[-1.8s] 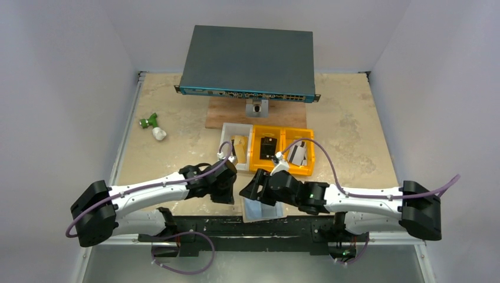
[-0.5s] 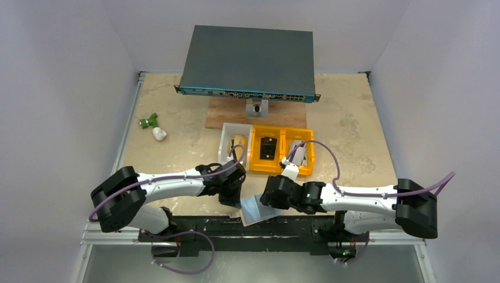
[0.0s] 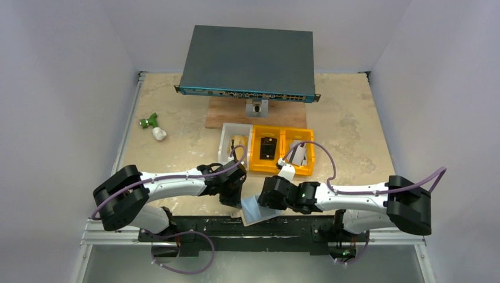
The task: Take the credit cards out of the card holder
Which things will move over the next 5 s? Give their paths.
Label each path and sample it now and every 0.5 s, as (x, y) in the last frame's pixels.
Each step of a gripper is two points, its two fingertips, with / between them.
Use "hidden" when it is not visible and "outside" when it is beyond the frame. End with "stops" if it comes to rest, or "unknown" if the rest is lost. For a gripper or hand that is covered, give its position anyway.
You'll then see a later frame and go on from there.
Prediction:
robot's left gripper: (241, 207)/(241, 207) (241, 207)/(241, 207) (246, 200)/(246, 200) (241, 190)/(244, 192) (258, 201)/(267, 207) (265, 204)/(273, 210) (268, 207)/(270, 208) (267, 207)/(267, 207) (270, 208)/(270, 208) (266, 209)/(268, 209) (252, 210)/(256, 212)
robot's right gripper: (259, 200)/(268, 202) (249, 204)/(258, 205) (259, 196)/(268, 199) (276, 198)/(285, 201) (285, 196)/(294, 201) (291, 193)/(299, 198) (292, 192)/(301, 197) (277, 193)/(283, 195) (270, 192)/(275, 194) (268, 192)/(273, 195) (264, 191)/(271, 195)

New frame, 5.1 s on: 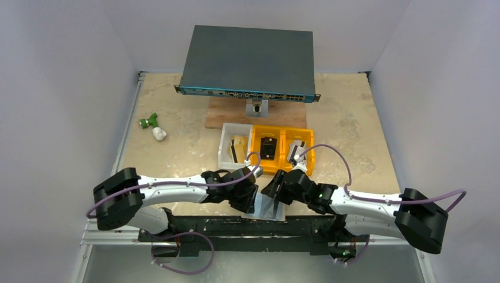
black credit card: (272, 207) (270, 207) (270, 207) (270, 207) (270, 207) (269, 206) (267, 205) (266, 205) (264, 204) (263, 204) (260, 204)
robot's left gripper: (250, 209)/(253, 211) (243, 207)/(247, 209) (239, 207)/(243, 209) (252, 206)/(256, 207) (261, 204)/(265, 205) (261, 207)/(264, 207) (260, 209)/(263, 209) (258, 209)/(260, 208) (256, 209)/(257, 209) (256, 210)/(256, 210) (252, 209)/(252, 209)
robot's right gripper: (262, 192)/(270, 195) (246, 194)/(255, 197) (242, 196)/(252, 199) (260, 190)/(267, 194) (276, 202)/(279, 203) (275, 205)/(276, 206) (273, 204)/(273, 204) stops

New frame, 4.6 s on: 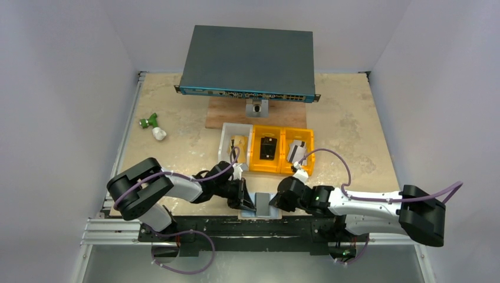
black credit card: (263, 204) (259, 204) (255, 203) (251, 201) (247, 197) (243, 194) (247, 185) (250, 180) (257, 172) (264, 156) (265, 147)
robot's left gripper: (256, 209)/(256, 209) (251, 208)/(251, 208) (247, 208)/(247, 208) (244, 207)/(244, 207) (236, 208)/(236, 208) (236, 200)/(236, 200) (240, 190)/(240, 190) (243, 186)/(243, 186) (239, 191)/(244, 188) (231, 192)/(237, 189) (228, 195)/(234, 193)
robot's right gripper: (271, 203)/(271, 203) (272, 203)/(272, 203) (272, 203)/(272, 203) (271, 204)/(271, 204) (270, 202)/(272, 203) (251, 188)/(265, 192) (247, 182)/(257, 186) (249, 179)/(251, 181) (254, 176)/(254, 176) (269, 150)/(269, 150) (265, 142)/(266, 143)

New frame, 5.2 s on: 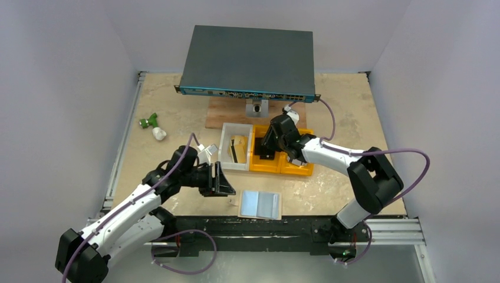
robot's left gripper: (228, 194)/(235, 192) (228, 194)/(235, 192) (242, 194)/(252, 197) (260, 200)/(270, 205) (262, 205)/(270, 210) (265, 206)/(265, 207) (264, 206)/(264, 206) (265, 206)/(265, 206) (265, 206)/(265, 206) (265, 206)/(265, 206) (253, 206)/(256, 207)
robot's right gripper: (263, 140)/(267, 142) (262, 146)/(274, 150) (281, 160)/(292, 165) (290, 166)/(301, 172) (291, 170)/(302, 176) (288, 171)/(300, 176) (277, 187)/(283, 190) (268, 197)/(271, 198) (268, 198)/(272, 200) (267, 203)/(269, 204) (267, 201)/(267, 201)

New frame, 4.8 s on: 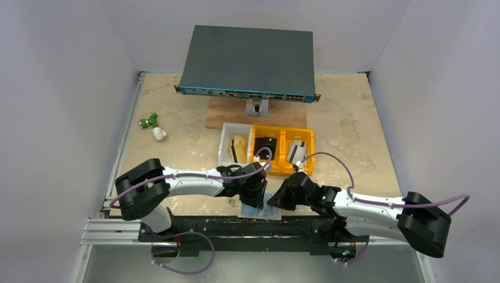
robot's left gripper: (260, 207)/(263, 208) (239, 205)/(242, 206) (233, 205)/(235, 205) (232, 205)/(234, 205) (248, 200)/(258, 204) (260, 201)/(270, 207) (261, 202)/(269, 208) (264, 204)/(264, 204) (259, 206)/(259, 206) (256, 207)/(256, 207) (253, 206)/(258, 208)
robot's right gripper: (268, 202)/(268, 202) (259, 196)/(259, 196) (242, 199)/(249, 201) (238, 198)/(248, 200) (261, 189)/(273, 195) (280, 193)/(294, 201) (283, 194)/(298, 202) (280, 196)/(296, 202) (265, 193)/(272, 197) (257, 196)/(264, 199) (259, 196)/(259, 196)

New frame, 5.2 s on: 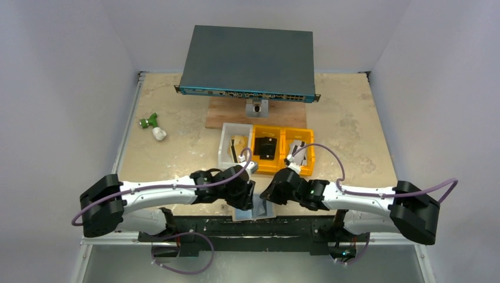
robot's left gripper: (247, 204)/(252, 206) (231, 204)/(232, 204) (228, 203)/(229, 203) (225, 203)/(227, 204) (240, 203)/(245, 204) (255, 202)/(259, 202) (253, 207)/(256, 207) (253, 207)/(256, 206) (253, 206)/(253, 206) (252, 205)/(252, 205) (248, 206)/(248, 206)
robot's right gripper: (261, 196)/(261, 196) (255, 192)/(258, 193) (235, 195)/(246, 198) (226, 196)/(239, 199) (251, 197)/(260, 200) (264, 202)/(265, 203) stops

